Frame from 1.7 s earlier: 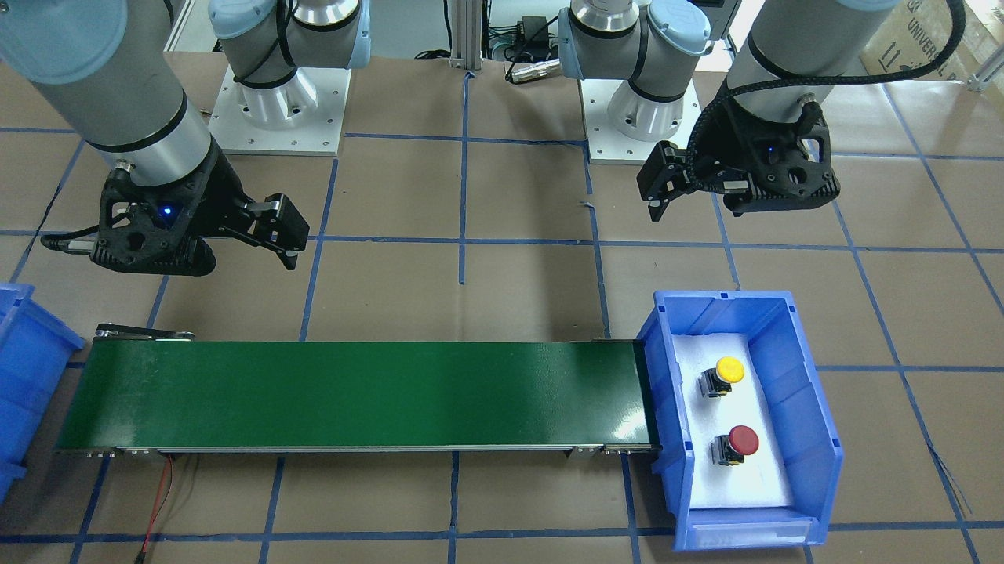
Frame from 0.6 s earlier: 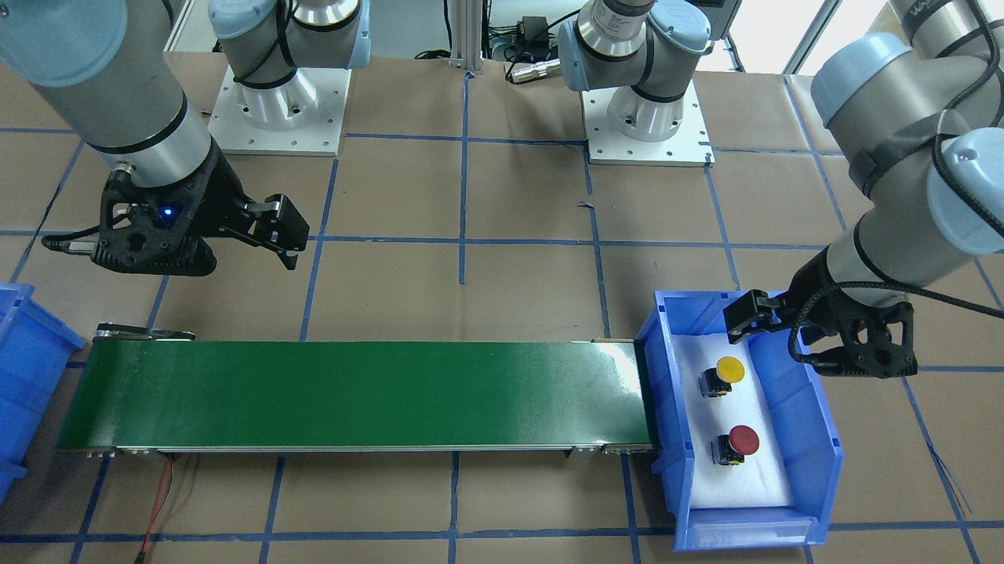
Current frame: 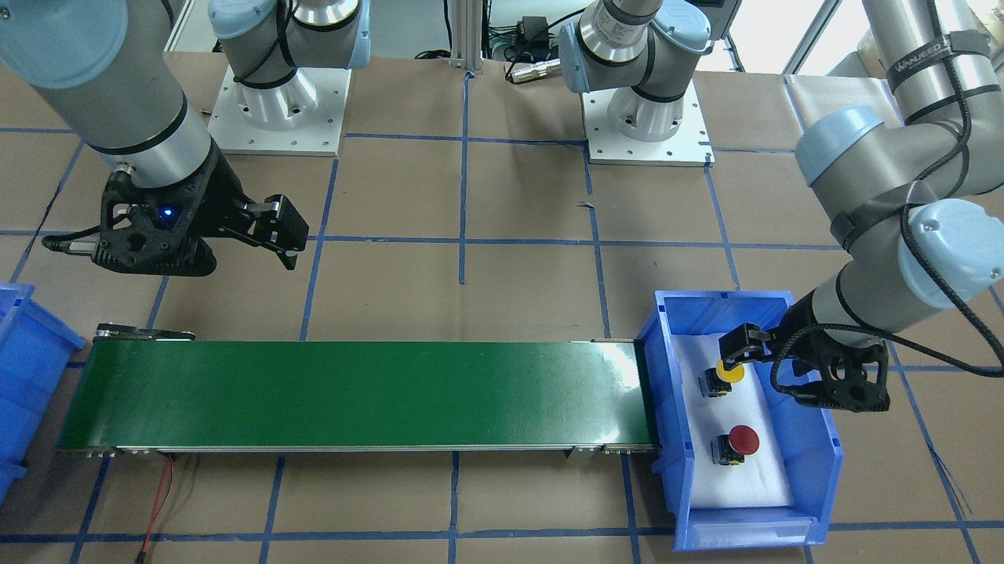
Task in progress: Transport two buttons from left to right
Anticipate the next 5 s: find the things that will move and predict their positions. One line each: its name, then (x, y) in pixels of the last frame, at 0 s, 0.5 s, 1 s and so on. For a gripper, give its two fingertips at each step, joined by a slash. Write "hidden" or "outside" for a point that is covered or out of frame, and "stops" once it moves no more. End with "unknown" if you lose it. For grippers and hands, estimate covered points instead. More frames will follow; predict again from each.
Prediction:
yellow push button: (723, 376) (723, 376) (723, 376) (727, 378) (724, 382) (663, 389) (603, 396) (585, 399) (571, 401) (562, 394) (555, 393)
robot's left gripper: (785, 377)/(722, 371) (764, 384)/(705, 379) (750, 385)/(695, 380) (717, 389)/(693, 387) (740, 385)/(717, 384) (690, 369)/(665, 369) (607, 398)/(581, 398) (588, 401)/(564, 402) (585, 404)/(551, 405) (640, 407)/(571, 412) (771, 431)/(707, 442)

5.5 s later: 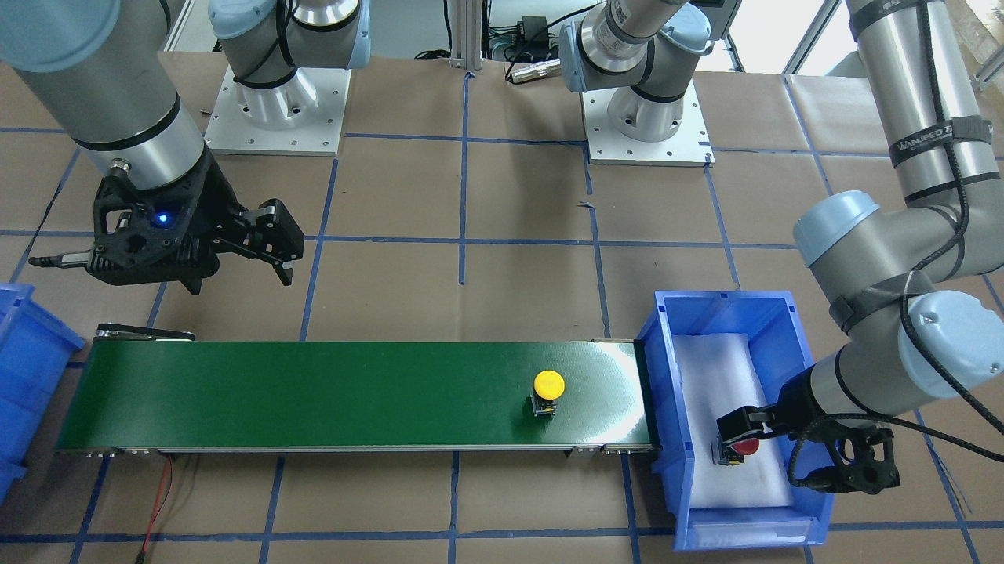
yellow push button: (547, 393) (538, 393) (529, 393) (519, 393) (510, 393) (500, 393) (490, 393) (481, 393) (472, 393) (463, 393) (453, 393)
red push button: (736, 445) (736, 445) (736, 445) (736, 433) (738, 409) (719, 394) (658, 397) (602, 399) (587, 399) (580, 394) (574, 389)
robot's left gripper: (781, 443)/(722, 448) (764, 448)/(708, 452) (742, 455)/(710, 457) (737, 457)/(711, 458) (758, 426)/(733, 427) (709, 386)/(683, 389) (617, 386)/(593, 391) (600, 394)/(576, 398) (595, 391)/(558, 397) (635, 376)/(568, 385) (699, 330)/(628, 334)
robot's right gripper: (276, 276)/(189, 283) (237, 297)/(154, 340) (142, 340)/(82, 410) (143, 370)/(101, 441) (127, 364)/(93, 435) (77, 341)/(35, 412) (111, 338)/(75, 406) (140, 367)/(121, 435) (133, 369)/(121, 434) (137, 362)/(110, 429) (133, 369)/(101, 436)

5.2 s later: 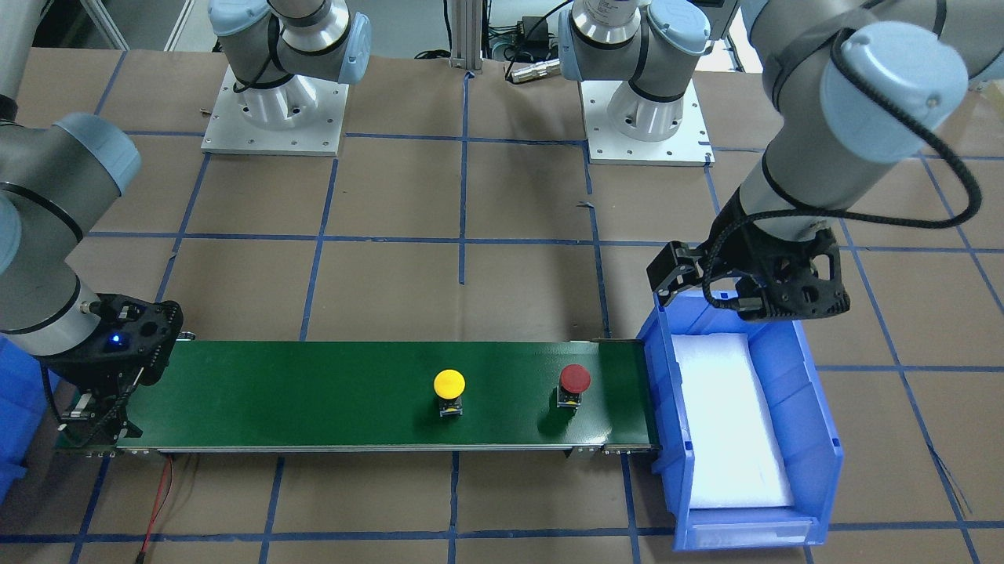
yellow push button: (449, 393) (440, 393) (431, 393) (422, 393) (414, 393) (405, 393) (397, 393) (388, 393) (380, 393) (369, 393) (362, 393)
red push button: (571, 387) (563, 387) (555, 387) (546, 387) (538, 387) (530, 387) (522, 387) (514, 387) (506, 387) (496, 387) (488, 387)
robot's left gripper: (733, 296)/(662, 300) (746, 229)/(674, 230) (741, 226)/(666, 227) (739, 242)/(664, 243) stops
robot's right gripper: (137, 370)/(106, 437) (135, 376)/(103, 444) (141, 377)/(112, 445) (149, 377)/(120, 444) stops

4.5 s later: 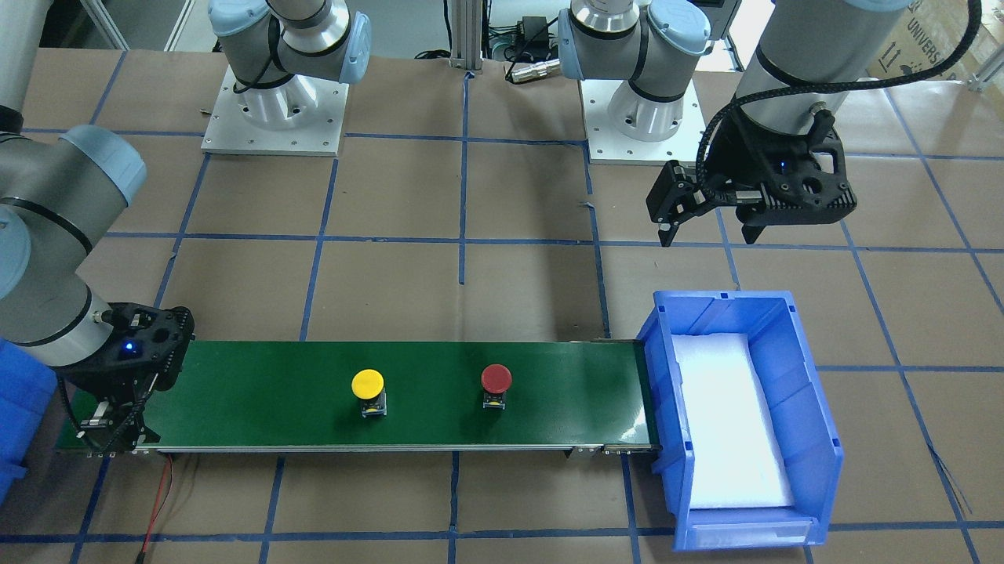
yellow push button: (369, 393) (361, 393) (353, 393) (344, 393) (334, 393) (326, 393) (317, 393) (308, 393) (299, 393) (291, 393) (282, 393)
red push button: (496, 387) (487, 387) (479, 387) (470, 387) (461, 387) (452, 387) (443, 387) (434, 387) (426, 387) (418, 387) (409, 387)

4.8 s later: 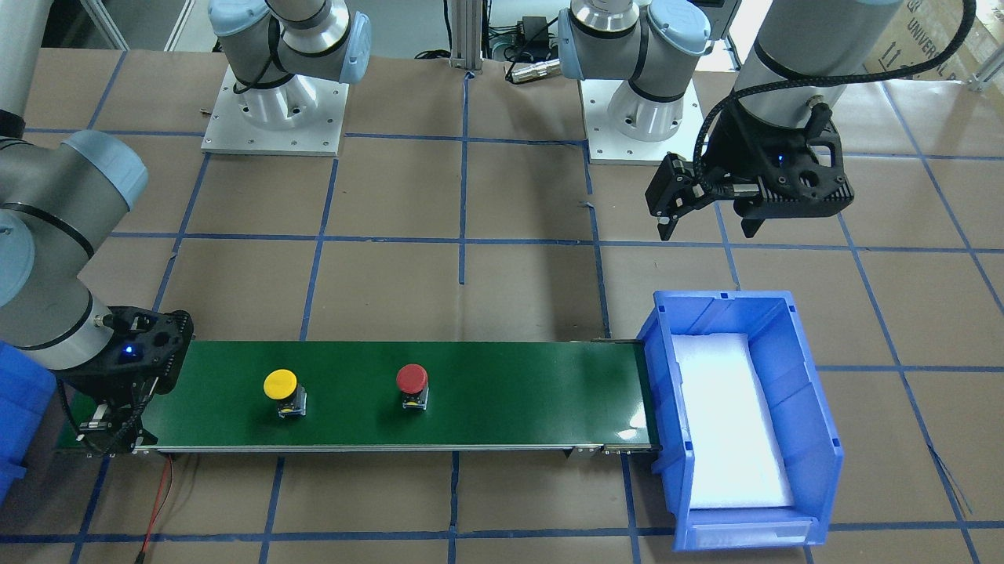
yellow push button: (286, 393) (275, 393) (265, 393) (255, 393) (245, 393) (236, 393) (226, 393) (215, 393) (205, 393) (195, 393) (185, 393)
red push button: (413, 387) (403, 387) (393, 387) (384, 387) (375, 387) (366, 387) (356, 387) (345, 387) (335, 387) (325, 387) (316, 387)

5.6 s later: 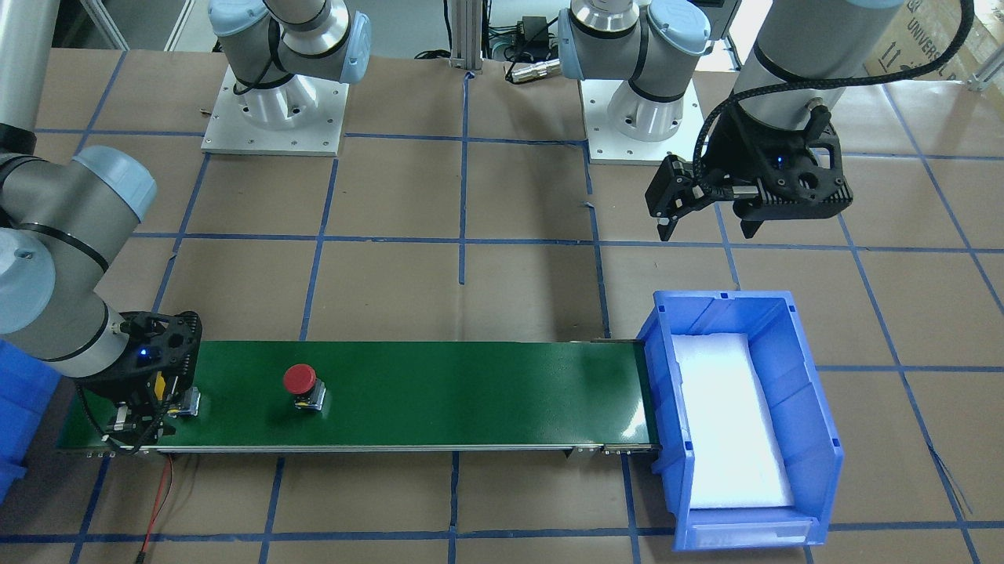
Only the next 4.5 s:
yellow push button: (171, 393) (120, 404) (68, 415) hidden hidden hidden hidden hidden hidden hidden
red push button: (304, 387) (294, 387) (284, 387) (275, 387) (266, 387) (256, 387) (247, 387) (238, 387) (228, 388) (220, 389)
robot's right gripper: (155, 377)/(139, 439) (152, 397)/(145, 427) (109, 410)/(98, 442) outside outside outside outside outside (55, 376)/(22, 449) (114, 378)/(88, 448)

